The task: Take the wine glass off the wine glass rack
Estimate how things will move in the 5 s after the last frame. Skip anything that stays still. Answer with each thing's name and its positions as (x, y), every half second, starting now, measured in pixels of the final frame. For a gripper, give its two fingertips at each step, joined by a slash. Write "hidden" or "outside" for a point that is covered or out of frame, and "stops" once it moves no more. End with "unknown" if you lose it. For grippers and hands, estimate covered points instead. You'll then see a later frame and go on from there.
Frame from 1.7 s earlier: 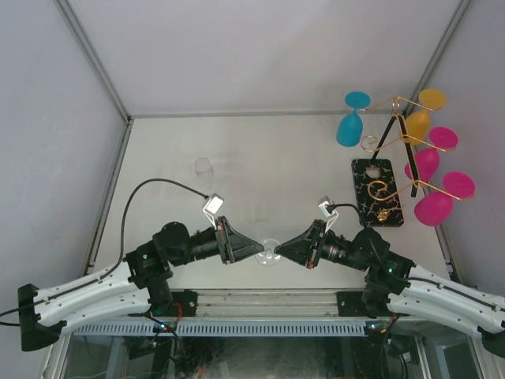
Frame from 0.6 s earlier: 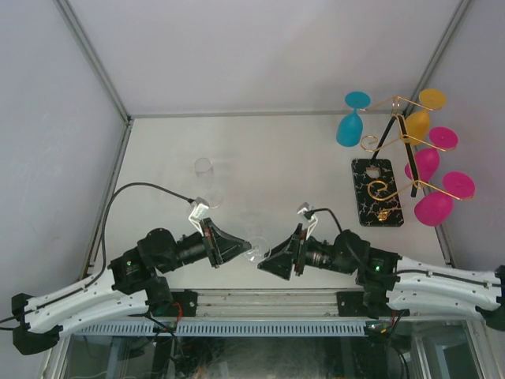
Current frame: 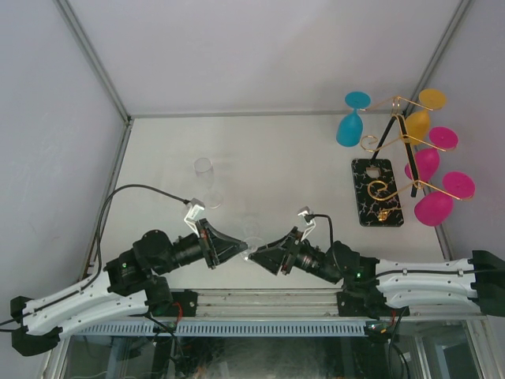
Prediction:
clear champagne flute: (252, 235) (251, 233) (250, 232) (251, 233) (252, 235) (259, 229) (264, 219) (256, 228) (246, 239) (240, 249) (239, 251)
robot's left gripper: (247, 245)/(247, 245) (245, 242)/(245, 242) (246, 242)/(246, 242) (247, 243)/(247, 243) (247, 243)/(247, 243) (229, 227)/(240, 242) (203, 212)/(224, 219) (188, 205)/(209, 204) (207, 204)/(226, 207) (225, 214)/(239, 224) (224, 220)/(237, 230)
robot's right gripper: (250, 254)/(254, 249) (249, 252)/(250, 251) (250, 251)/(250, 250) (250, 252)/(251, 251) (250, 252)/(251, 252) (256, 255)/(257, 255) (265, 264)/(265, 263) (268, 268)/(268, 267) (268, 273)/(268, 272) (264, 280)/(264, 279) (262, 279)/(262, 278)

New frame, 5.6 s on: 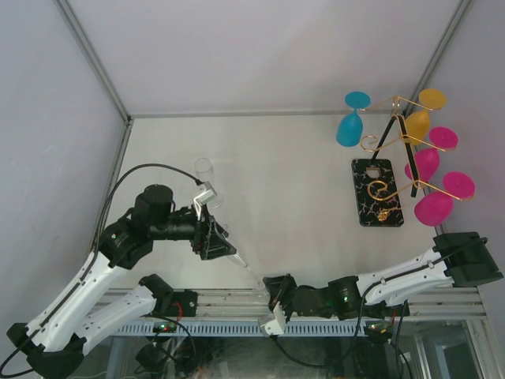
clear champagne flute: (238, 255) (238, 259) (237, 260) (236, 261) (234, 257) (227, 239) (235, 216) (244, 194) (244, 183) (241, 181) (235, 180)
robot's left gripper: (228, 237)/(236, 251) (230, 248)/(231, 251) (229, 250)/(230, 256) (229, 256)/(229, 256) (228, 255)/(228, 255) (223, 239)/(223, 239) (232, 225)/(232, 225) (248, 196)/(248, 196) (250, 175)/(250, 175) (246, 174)/(246, 174) (241, 173)/(241, 173)
robot's right gripper: (264, 281)/(263, 280) (265, 281)/(265, 280) (266, 281)/(266, 280) (267, 280)/(266, 279) (267, 279)/(267, 277) (269, 272)/(270, 260) (275, 265)/(286, 247) (281, 268)/(293, 252) (285, 270)/(297, 253) (284, 273)/(299, 252) (282, 275)/(298, 254)

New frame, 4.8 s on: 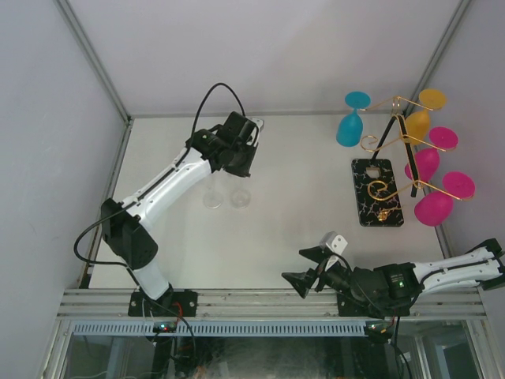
robot's left gripper: (245, 173)/(245, 173) (240, 172)/(240, 172) (239, 171)/(240, 171) (238, 169)/(239, 170) (236, 169)/(239, 170) (235, 168)/(237, 169) (231, 167)/(239, 169) (206, 152)/(229, 156) (158, 185)/(188, 186) (144, 209)/(174, 206) (143, 218)/(171, 213)
robot's right gripper: (283, 273)/(299, 252) (281, 277)/(296, 256) (281, 279)/(295, 257) (280, 279)/(295, 257) (280, 278)/(295, 257) (280, 278)/(295, 257) (281, 278)/(295, 257) (280, 275)/(294, 254) (276, 264)/(293, 242) (275, 228)/(298, 209) (305, 170)/(331, 163)

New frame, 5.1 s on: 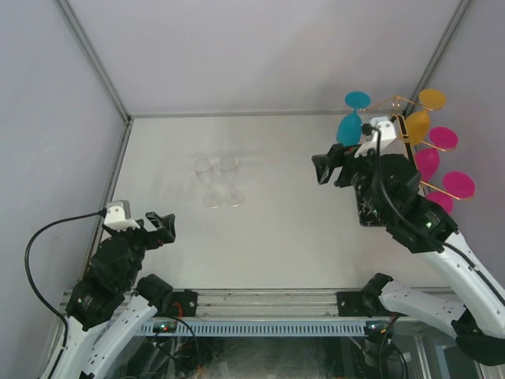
robot's right gripper: (316, 156)/(343, 152) (356, 117)/(380, 125) (372, 97)/(387, 109) (371, 89)/(383, 100) (367, 94)/(377, 104) (365, 96)/(374, 105) (361, 96)/(369, 104) (361, 98)/(367, 104) (362, 101)/(363, 103) (362, 99)/(363, 100) (363, 95)/(363, 96)

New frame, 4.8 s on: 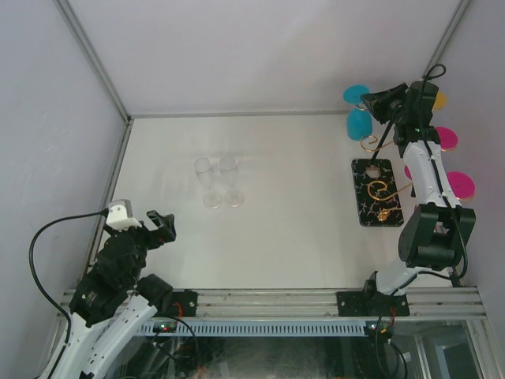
blue wine glass: (358, 114) (360, 114) (361, 115) (367, 116) (373, 111) (374, 101) (357, 111) (330, 138) (304, 165) (284, 198) (274, 218)
robot's left gripper: (143, 222)/(171, 215) (144, 222)/(171, 215) (146, 222)/(173, 215) (146, 222)/(173, 215) (146, 222)/(173, 215) (146, 222)/(173, 215) (146, 222)/(173, 215) (146, 222)/(173, 215) (146, 222)/(174, 215) (150, 220)/(177, 215) (194, 210)/(213, 214)
robot's right gripper: (363, 96)/(363, 97) (364, 96)/(364, 97) (364, 99)/(364, 100) (370, 101)/(370, 101) (378, 94)/(378, 95) (377, 91)/(377, 92) (354, 81)/(355, 81) (321, 98)/(322, 98) (299, 150)/(299, 150) (289, 211)/(290, 211) (282, 229)/(282, 228)

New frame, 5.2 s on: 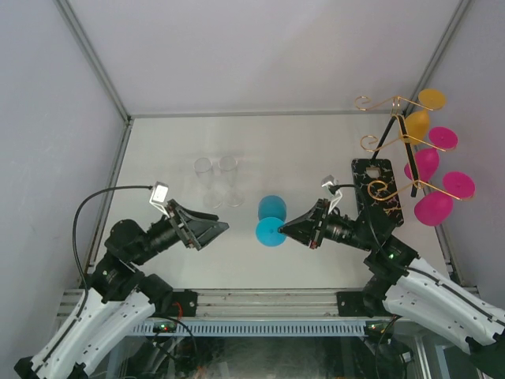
blue wine glass: (271, 220) (267, 221) (266, 223) (260, 225) (258, 221) (257, 218) (263, 219) (258, 230) (251, 242) (244, 254) (243, 257)
robot's left gripper: (219, 217)/(228, 224) (242, 228)/(250, 234) (257, 230)/(258, 231) (254, 231)/(254, 231) (254, 229)/(254, 229) (251, 228)/(252, 229) (226, 223)/(239, 235) (216, 219)/(234, 227) (212, 211)/(229, 215) (226, 213)/(241, 218) (237, 227)/(246, 236)
robot's right gripper: (279, 229)/(279, 228) (273, 231)/(274, 230) (272, 232)/(273, 232) (271, 237)/(273, 231) (262, 243)/(262, 241) (258, 241)/(258, 240) (261, 253)/(261, 252) (264, 272)/(264, 271) (263, 278)/(263, 277) (262, 286)/(261, 285) (261, 288)/(261, 287)

